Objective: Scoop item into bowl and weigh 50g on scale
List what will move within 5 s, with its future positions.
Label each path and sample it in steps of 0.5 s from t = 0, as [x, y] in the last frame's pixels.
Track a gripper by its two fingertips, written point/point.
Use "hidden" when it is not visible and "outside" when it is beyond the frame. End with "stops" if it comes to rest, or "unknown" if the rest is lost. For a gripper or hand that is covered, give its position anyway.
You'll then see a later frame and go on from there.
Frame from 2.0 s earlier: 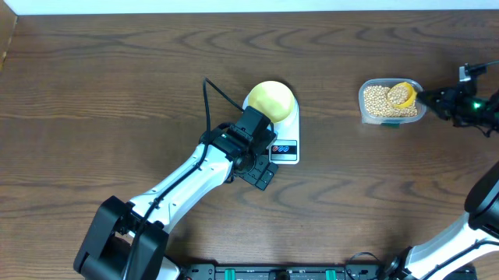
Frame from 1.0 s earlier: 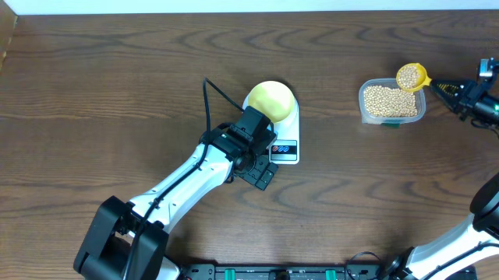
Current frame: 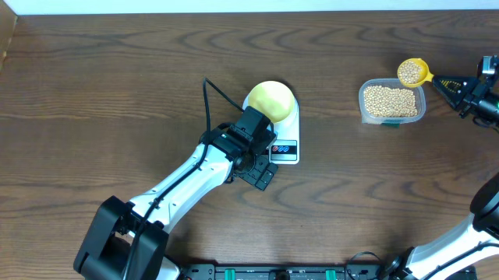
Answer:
yellow plastic scoop: [417, 74] [392, 73] [360, 75] [321, 78] [289, 83] [276, 87] [274, 87] [274, 86] [273, 85] [271, 85] [273, 81]
robot's right gripper: [434, 78]/[434, 78] [416, 76]/[416, 76] [375, 76]/[375, 76] [335, 74]/[335, 74] [300, 83]/[300, 83] [286, 83]/[286, 83] [284, 85]/[284, 85] [285, 83]/[285, 83] [280, 86]/[280, 86] stops

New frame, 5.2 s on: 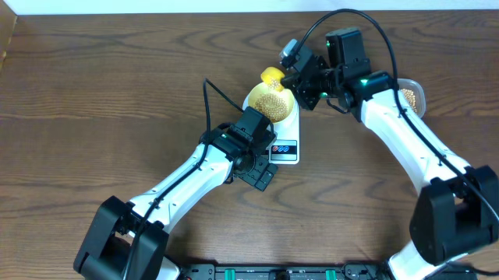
yellow plastic scoop: [274, 79] [273, 84] [271, 85] [306, 61] [337, 41] [361, 36] [386, 32] [393, 27] [394, 23] [392, 32] [392, 49]
robot's left gripper: [239, 158]/[268, 178] [239, 158]/[268, 178] [239, 158]/[268, 178] [239, 158]/[268, 178] [239, 158]/[268, 178] [238, 157]/[267, 178] [237, 157]/[266, 177] [236, 121]/[268, 140] [211, 88]/[246, 99] [222, 111]/[256, 124] [244, 147]/[273, 167]
robot's right gripper: [283, 82]/[283, 82] [278, 89]/[278, 89] [277, 89]/[277, 89] [307, 55]/[307, 55] [347, 45]/[347, 45] [372, 38]/[372, 38] [390, 35]/[390, 35] [391, 33]/[391, 33] [393, 27]/[393, 27] [391, 36]/[391, 36] [386, 63]/[386, 63]

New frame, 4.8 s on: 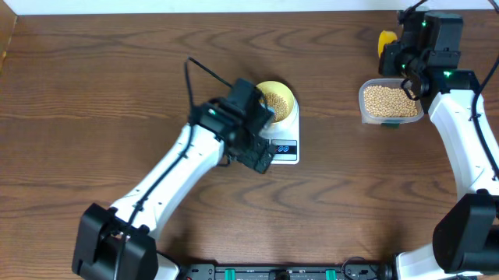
yellow plastic scoop: [389, 44] [397, 57] [401, 78] [402, 96] [397, 101] [398, 101] [409, 100] [414, 95] [409, 87] [397, 79] [385, 71]
robot's left gripper: [240, 144]/[271, 162] [238, 152]/[265, 175] [239, 146]/[265, 169] stops
robot's right gripper: [388, 50]/[388, 50] [405, 53]/[405, 53] [414, 71]/[414, 71] [401, 89]/[401, 89] [390, 94]/[390, 94] [401, 95]/[401, 95] [422, 97]/[422, 97] [432, 94]/[432, 94] [430, 84]/[430, 84] [428, 78]/[428, 78] [400, 71]/[400, 71]

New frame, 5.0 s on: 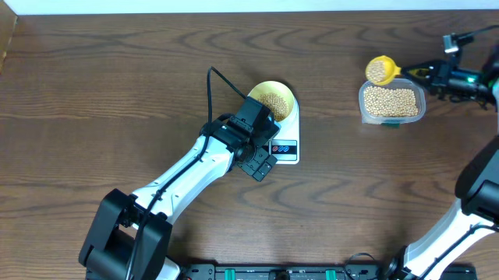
yellow plastic scoop: [385, 71] [338, 68] [296, 72] [289, 70] [283, 68] [280, 70] [277, 74] [273, 76] stops
robot's left gripper: [240, 143]/[266, 167] [240, 143]/[266, 167] [240, 143]/[266, 167] [240, 143]/[266, 167] [240, 143]/[267, 167] [240, 133]/[268, 158] [240, 128]/[270, 153] [243, 121]/[273, 145] [220, 96]/[255, 115] [216, 97]/[251, 114] [217, 139]/[249, 157]
robot's right gripper: [400, 71]/[400, 71] [352, 66]/[352, 66] [309, 69]/[309, 69] [290, 72]/[290, 72] [293, 68]/[293, 68] [289, 70]/[289, 70] [288, 74]/[288, 74] [283, 76]/[283, 76] [281, 78]/[281, 78] stops

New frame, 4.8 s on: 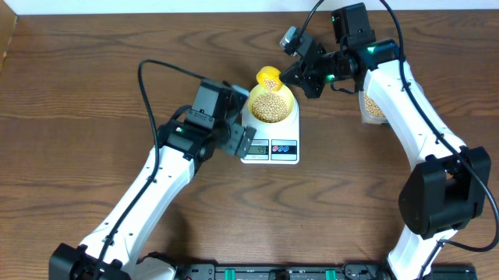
yellow plastic scoop: [271, 79] [272, 78] [273, 77] [274, 76] [279, 71] [281, 67] [283, 63] [293, 57] [317, 58] [350, 63] [391, 78]
robot's left gripper: [216, 118]/[250, 135] [226, 152]/[254, 176] [226, 151]/[254, 176] [226, 151]/[254, 176] [231, 138]/[259, 164] [248, 92]/[277, 119] [249, 87]/[279, 115] [253, 76]/[284, 103] [254, 80]/[284, 107] [247, 103]/[275, 129] [245, 108]/[273, 134]
robot's right gripper: [281, 78]/[281, 78] [275, 82]/[275, 82] [276, 82]/[276, 82] [287, 74]/[287, 74] [294, 68]/[294, 68] [294, 64]/[294, 64] [295, 61]/[295, 61] [306, 57]/[306, 57] [316, 53]/[316, 53] [363, 59]/[363, 59] [408, 80]/[408, 80]

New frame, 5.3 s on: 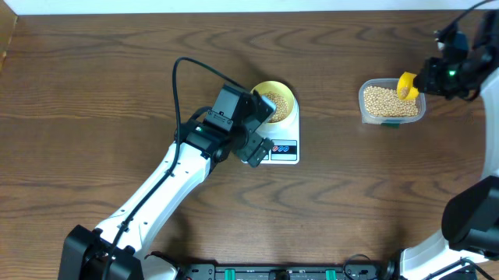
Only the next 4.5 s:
yellow plastic scoop: [409, 86] [416, 95] [414, 89] [412, 82] [310, 41] [279, 63] [271, 78] [274, 85] [275, 93] [271, 95]
robot's left gripper: [239, 122]/[267, 148] [233, 145]/[260, 169] [244, 156]/[265, 186] [246, 153]/[266, 184] [247, 153]/[266, 184] [245, 153]/[264, 184] [242, 149]/[262, 180] stops
robot's right gripper: [415, 83]/[415, 83] [415, 86]/[415, 86] [423, 85]/[423, 85] [406, 73]/[406, 73] [327, 41]/[327, 41] [284, 62]/[284, 62] [272, 81]/[272, 81] [279, 85]/[279, 85] [280, 93]/[280, 93] [278, 106]/[278, 106]

